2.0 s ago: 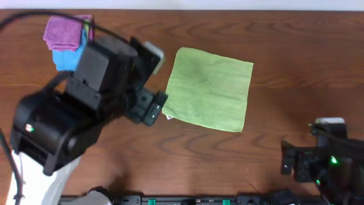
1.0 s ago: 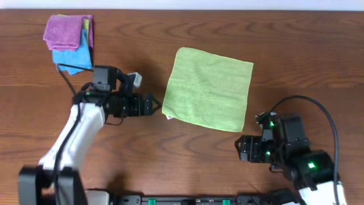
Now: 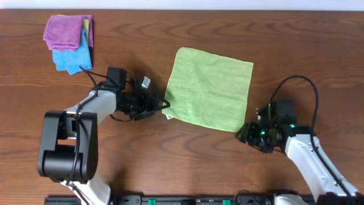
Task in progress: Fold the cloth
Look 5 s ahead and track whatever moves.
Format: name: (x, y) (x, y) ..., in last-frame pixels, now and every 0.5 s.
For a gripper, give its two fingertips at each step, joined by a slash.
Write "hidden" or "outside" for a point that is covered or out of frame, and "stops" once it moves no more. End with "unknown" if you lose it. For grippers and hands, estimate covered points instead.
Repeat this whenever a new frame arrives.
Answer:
light green cloth: (208, 89) (208, 89) (208, 89) (208, 89) (209, 89) (215, 85) (217, 83) (218, 81) (217, 78) (216, 74) (216, 73)
robot's left gripper: (155, 112)/(169, 105) (162, 116)/(173, 107) (163, 117)/(172, 109) (163, 113)/(168, 108) (167, 109)/(167, 109) (175, 92)/(176, 92) (178, 86)/(178, 86) (182, 66)/(183, 66) (181, 46)/(181, 46) (182, 47)/(182, 47) (182, 60)/(182, 60)
robot's right gripper: (237, 135)/(248, 141) (237, 132)/(245, 138) (235, 126)/(239, 130) (239, 129)/(239, 129) (238, 129)/(238, 129) (252, 115)/(252, 115) (259, 119)/(259, 119) (258, 101)/(258, 101) (256, 77)/(256, 77) (255, 75)/(255, 75) (257, 83)/(257, 83)

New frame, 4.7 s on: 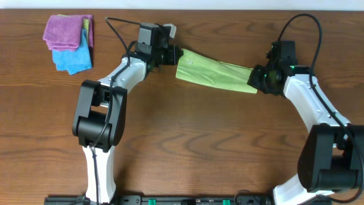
robot's left gripper: (182, 52)/(182, 52) (181, 61)/(181, 61) (180, 67)/(180, 67) (180, 68)/(181, 68) (173, 65)/(184, 65) (186, 39)/(187, 39) (184, 63)/(184, 63) (186, 62)/(186, 62) (193, 67)/(193, 67) (186, 58)/(186, 58) (187, 65)/(188, 65)
robot's right gripper: (255, 82)/(255, 82) (256, 85)/(256, 85) (256, 83)/(256, 83) (256, 84)/(256, 84) (251, 82)/(272, 90) (270, 63)/(270, 63) (265, 71)/(265, 71) (267, 70)/(267, 70) stops

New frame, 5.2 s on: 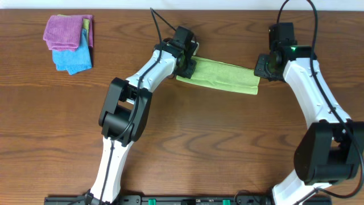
robot's left gripper: (187, 71)/(187, 71) (187, 71)/(187, 71) (187, 71)/(187, 72) (187, 71)/(187, 72) (187, 74)/(188, 74) (200, 82)/(201, 82) (205, 82)/(206, 83) (207, 79)/(207, 79) (181, 49)/(182, 49) (145, 67)/(146, 68) (142, 73)/(142, 73)
robot's right gripper: (267, 72)/(267, 72) (252, 82)/(272, 91) (253, 79)/(263, 91) (244, 75)/(254, 85) (249, 83)/(249, 83) (247, 63)/(247, 63) (232, 69)/(232, 69) (233, 72)/(233, 72) (229, 75)/(229, 75) (215, 76)/(215, 76) (201, 80)/(210, 78)

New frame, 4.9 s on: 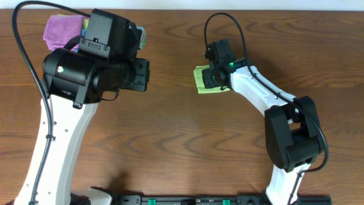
light green cloth: (217, 78) (217, 77) (217, 77) (217, 77) (217, 77) (217, 77) (217, 77) (217, 77) (217, 77) (215, 77) (206, 77)
robot's left gripper: (142, 73)/(143, 73) (138, 69)/(139, 70) (147, 66)/(153, 66) (172, 76)/(185, 75) (184, 83)/(197, 80) (188, 83)/(201, 78) (189, 81)/(202, 75) (190, 81)/(203, 73) (188, 82)/(202, 74) (190, 80)/(203, 73) (193, 82)/(199, 79)
robot's right gripper: (207, 79)/(214, 78) (189, 84)/(196, 82) (228, 63)/(244, 59) (287, 122)/(325, 123) (260, 125)/(294, 127) (260, 85)/(260, 85) (249, 73)/(249, 73) (245, 75)/(245, 75) (245, 75)/(245, 75) (233, 76)/(233, 76) (224, 73)/(224, 73)

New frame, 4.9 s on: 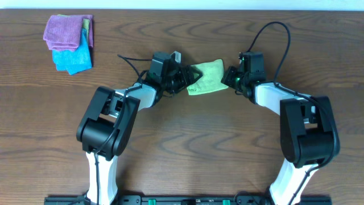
light green cloth: (206, 77) hidden hidden (72, 17) (61, 24) (53, 14) (57, 15) (58, 20) (58, 24) (58, 28) (57, 29)
robot's left gripper: (191, 81)/(201, 76) (194, 64)/(195, 63) outside (63, 5)/(63, 4) (49, 22)/(49, 22) (45, 13)/(45, 13) (48, 9)/(48, 9) (55, 28)/(56, 27) (47, 45)/(51, 26) (54, 57)/(57, 38) (33, 63)/(49, 44)
robot's right gripper: (225, 75)/(225, 75) (236, 67)/(236, 67) (268, 49)/(268, 49) (268, 53)/(268, 53) (268, 56)/(268, 56) (265, 55)/(265, 55) (263, 56)/(263, 56) (263, 56)/(263, 56) (263, 55)/(263, 55) (262, 55)/(262, 55) (248, 59)/(274, 66)

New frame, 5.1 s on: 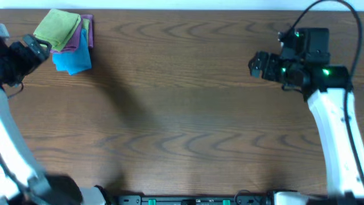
robot's left gripper: (29, 62)/(49, 45) (62, 130)/(101, 130) (76, 151)/(110, 147) (80, 163)/(112, 158) (69, 138)/(105, 137) (95, 121)/(125, 124) (100, 126)/(128, 128) stops
robot's right gripper: (250, 63)/(277, 70) (269, 132)/(306, 128) (268, 149)/(305, 144) (266, 156)/(301, 151) (266, 156)/(301, 151) (266, 156)/(301, 151) (266, 156)/(301, 152) (266, 156)/(301, 152) (266, 156)/(301, 151) (259, 140)/(293, 135) (246, 141)/(274, 136)

